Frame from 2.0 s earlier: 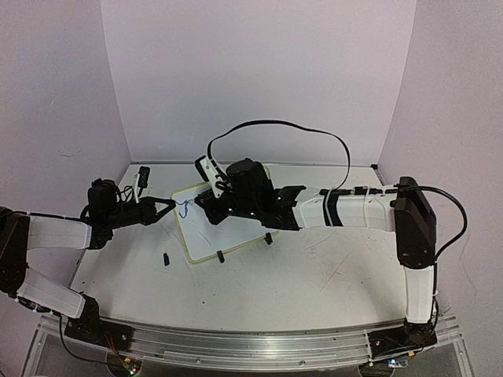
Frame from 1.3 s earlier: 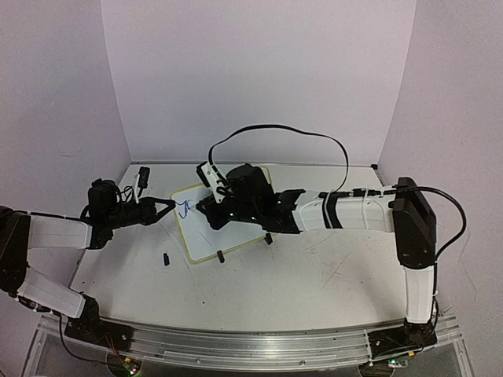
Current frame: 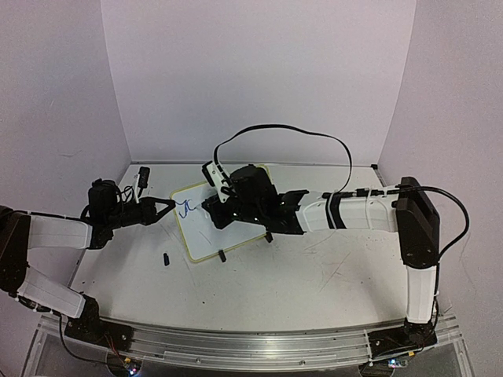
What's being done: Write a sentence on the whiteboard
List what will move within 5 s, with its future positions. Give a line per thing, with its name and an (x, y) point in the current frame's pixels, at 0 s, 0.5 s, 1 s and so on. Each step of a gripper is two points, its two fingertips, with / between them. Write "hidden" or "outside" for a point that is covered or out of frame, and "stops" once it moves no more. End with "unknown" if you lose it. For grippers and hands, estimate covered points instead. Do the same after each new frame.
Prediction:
blue whiteboard marker: (206, 204) (206, 202) (205, 194) (203, 196) (206, 195) (214, 192) (208, 191) (207, 194) (208, 200) (210, 200) (211, 197)
right gripper: (201, 207)/(202, 203) (202, 204)/(203, 201) (201, 196)/(202, 192) (199, 198)/(200, 194) (201, 198)/(202, 195) (210, 194)/(210, 191) (204, 193)/(204, 190) (204, 196)/(204, 193) (204, 203)/(205, 200) (205, 202)/(206, 199) (206, 199)/(207, 196)

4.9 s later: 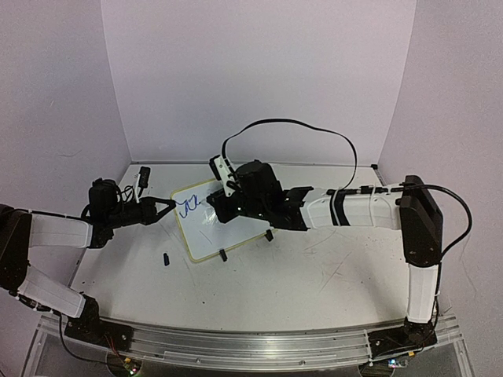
blue whiteboard marker: (211, 199) (211, 192) (212, 191) (214, 196) (215, 203) (215, 208) stops
right gripper: (206, 201)/(207, 198) (207, 194)/(208, 191) (208, 193)/(208, 190) (209, 199)/(210, 195) (211, 205)/(212, 202) (210, 210)/(211, 207) stops

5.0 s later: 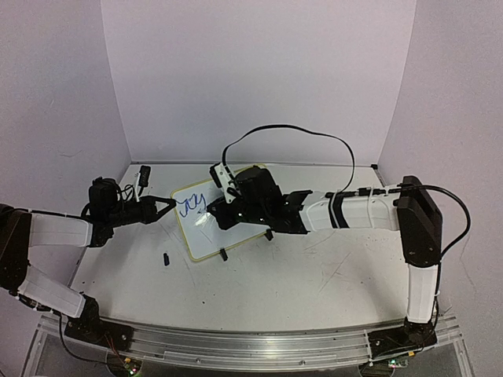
blue whiteboard marker: (211, 207) (213, 205) (221, 192) (224, 193) (226, 192) (227, 189) (228, 188) (224, 186) (222, 187) (223, 198) (223, 203)
right gripper: (206, 210)/(207, 207) (209, 208)/(210, 204) (218, 193)/(219, 190) (222, 195)/(223, 191) (223, 194)/(224, 190) (224, 191)/(224, 188) (225, 189)/(225, 186) (220, 188)/(221, 185) (219, 190)/(219, 186) (219, 200)/(220, 197) (219, 205)/(220, 202)

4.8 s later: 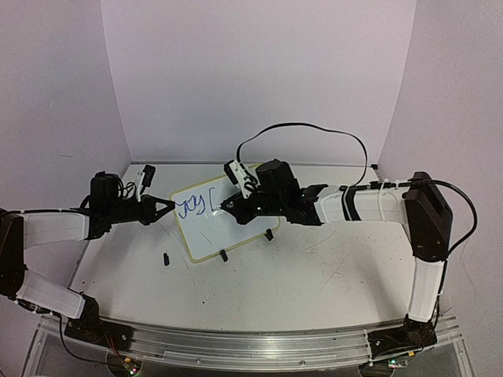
blue whiteboard marker: (224, 205) (222, 199) (219, 193) (220, 192) (227, 191) (231, 190) (231, 190) (230, 191) (229, 191) (230, 193) (232, 197)
right gripper: (220, 207)/(221, 204) (218, 202)/(218, 198) (215, 196)/(216, 193) (216, 194)/(216, 191) (223, 193)/(224, 189) (228, 192)/(229, 189) (227, 192)/(228, 189) (227, 193)/(227, 190) (226, 193)/(227, 190) (227, 195)/(228, 191) (229, 198)/(230, 195)

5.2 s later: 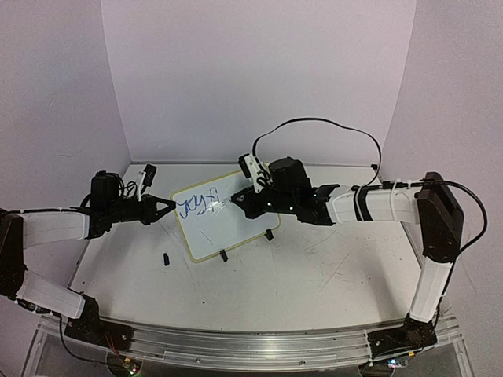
blue whiteboard marker: (233, 199) (233, 190) (232, 190) (231, 191) (232, 198) (232, 194) (232, 191) (234, 193) (236, 197) (240, 187) (243, 186)
right gripper: (230, 200)/(231, 197) (230, 192)/(231, 188) (229, 192)/(229, 189) (228, 194)/(229, 190) (229, 199)/(229, 196) (229, 195)/(229, 192) (229, 193)/(229, 190) (231, 195)/(232, 191) (232, 198)/(233, 195) (237, 189)/(238, 186) (239, 188)/(240, 185)

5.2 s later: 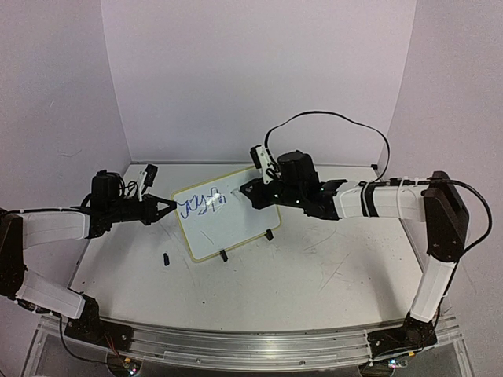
blue whiteboard marker: (243, 188) (240, 189) (240, 192) (240, 195) (241, 192) (241, 182) (242, 178) (247, 187) (249, 187) stops
right gripper: (240, 190)/(240, 187) (237, 192)/(238, 188) (237, 194)/(237, 191) (237, 196)/(238, 193) (238, 194)/(238, 191) (238, 184)/(239, 181) (239, 180)/(240, 177) (244, 189)/(245, 186) (247, 188)/(248, 185) stops

